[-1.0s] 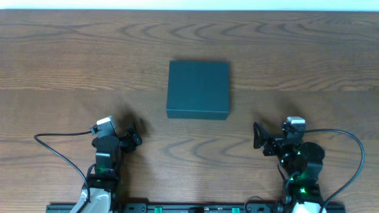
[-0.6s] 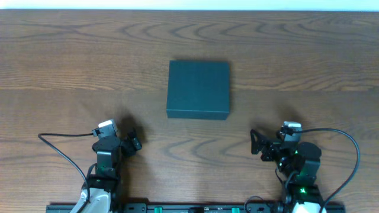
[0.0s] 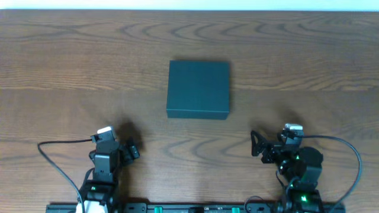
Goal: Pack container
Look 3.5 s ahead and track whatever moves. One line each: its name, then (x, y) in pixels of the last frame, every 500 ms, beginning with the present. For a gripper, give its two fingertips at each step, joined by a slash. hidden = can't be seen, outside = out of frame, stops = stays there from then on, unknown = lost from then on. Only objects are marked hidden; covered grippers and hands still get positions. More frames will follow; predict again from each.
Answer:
left gripper: (110, 142)/(131, 138) (102, 128)/(127, 120) (94, 125)/(121, 116) (87, 124)/(115, 115) (86, 123)/(116, 115) (83, 121)/(118, 118) stops
right gripper: (252, 131)/(281, 131) (256, 124)/(287, 118) (253, 125)/(284, 117) (252, 126)/(283, 117) (252, 127)/(285, 116) (255, 126)/(289, 115) (266, 122)/(302, 117) (273, 120)/(310, 118)

